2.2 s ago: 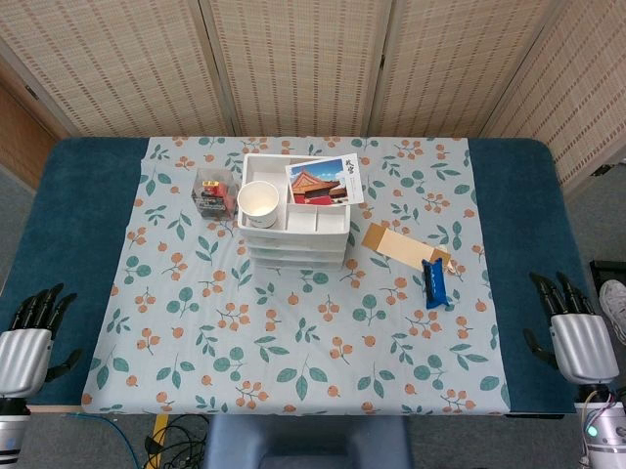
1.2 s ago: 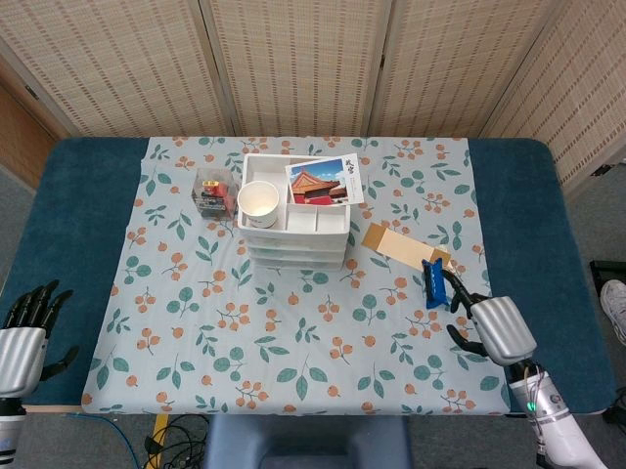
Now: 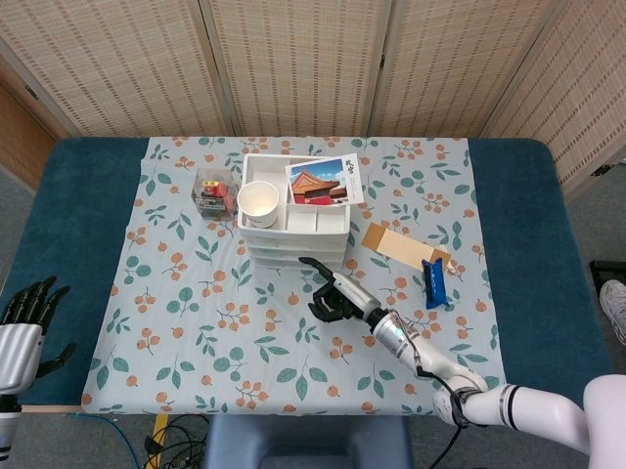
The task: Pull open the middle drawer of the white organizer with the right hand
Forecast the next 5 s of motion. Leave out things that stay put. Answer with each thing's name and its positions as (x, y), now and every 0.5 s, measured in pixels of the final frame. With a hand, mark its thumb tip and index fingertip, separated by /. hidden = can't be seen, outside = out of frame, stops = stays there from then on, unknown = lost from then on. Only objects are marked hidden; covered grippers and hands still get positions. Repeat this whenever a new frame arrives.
clear plastic drawer: (295, 227) (295, 227) (294, 226) (293, 226) (293, 232) (293, 234) (293, 234) (293, 234) (292, 242) (291, 254) (291, 269)
right robot hand: (310, 305)/(299, 259) (296, 290)/(288, 245) (287, 287)/(278, 244) (285, 287)/(275, 246) (289, 294)/(276, 253) (299, 310)/(281, 266) (316, 308)/(296, 262) (329, 291)/(313, 247) (332, 293)/(314, 259) (334, 307)/(314, 278) (339, 322)/(318, 293)

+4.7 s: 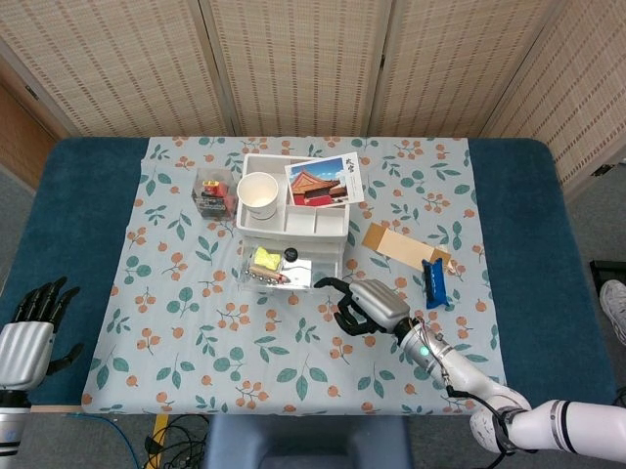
clear plastic drawer: (291, 260) (291, 275) stops
small black round cap: (291, 254) (291, 270) (291, 266) (291, 266) hidden hidden hidden hidden hidden hidden hidden
left robot hand: (82, 344)/(79, 288) (83, 343)/(81, 287) (81, 343)/(79, 286) (78, 344)/(73, 288) (73, 345)/(68, 291) stops
right robot hand: (335, 314)/(315, 285) (342, 327)/(320, 298) (337, 317)/(310, 272) (314, 294)/(285, 265) (295, 281)/(271, 259) (288, 276)/(269, 257) stops

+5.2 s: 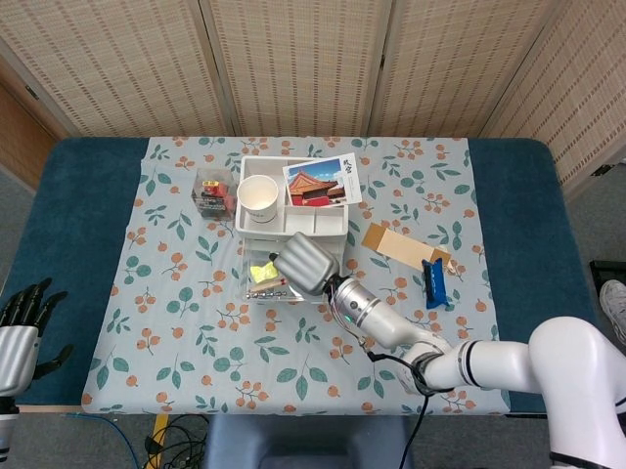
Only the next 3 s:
small black round cap: hidden (311, 266) (365, 294) (381, 317) (372, 325) (363, 334) (355, 341)
left robot hand: (71, 345)/(67, 292) (76, 343)/(72, 290) (86, 340)/(84, 288) (88, 339)/(86, 286) (93, 339)/(92, 287) (99, 340)/(97, 287) (103, 340)/(102, 287)
right robot hand: (285, 273)/(272, 259) (313, 272)/(298, 252) (370, 300)/(361, 284) (385, 322)/(379, 308) (425, 320)/(419, 293) (464, 317)/(460, 279) (496, 315)/(493, 268)

